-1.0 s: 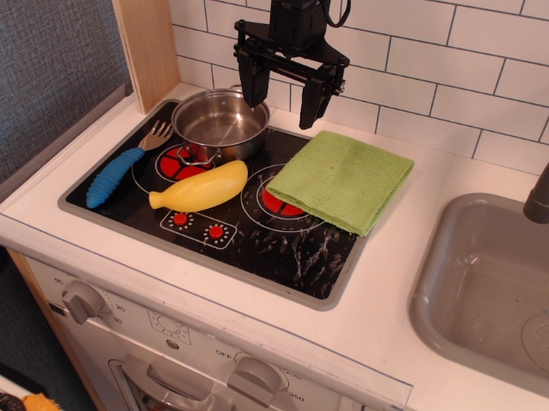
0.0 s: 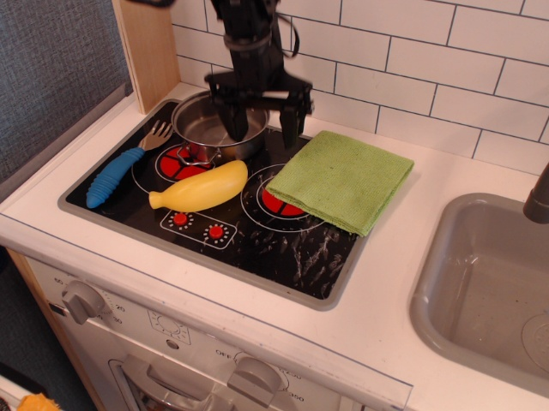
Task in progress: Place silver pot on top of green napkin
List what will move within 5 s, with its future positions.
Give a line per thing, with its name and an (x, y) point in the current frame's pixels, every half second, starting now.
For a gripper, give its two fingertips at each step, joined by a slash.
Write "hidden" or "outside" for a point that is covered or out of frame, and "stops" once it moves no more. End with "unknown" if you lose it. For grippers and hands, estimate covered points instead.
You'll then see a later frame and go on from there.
silver pot: (220, 128) (218, 127) (214, 127) (214, 128) (295, 108) (343, 131) (323, 146) (325, 157) (299, 149) stops
black robot gripper: (238, 140)/(290, 146) (239, 138)/(276, 145) (244, 150)/(259, 154) (247, 142)/(260, 147) (334, 125)/(345, 130) (380, 155)/(391, 160) (359, 169)/(371, 174) (334, 169)/(373, 185) (260, 134)/(322, 148) (254, 138)/(312, 150) (255, 129)/(311, 144)

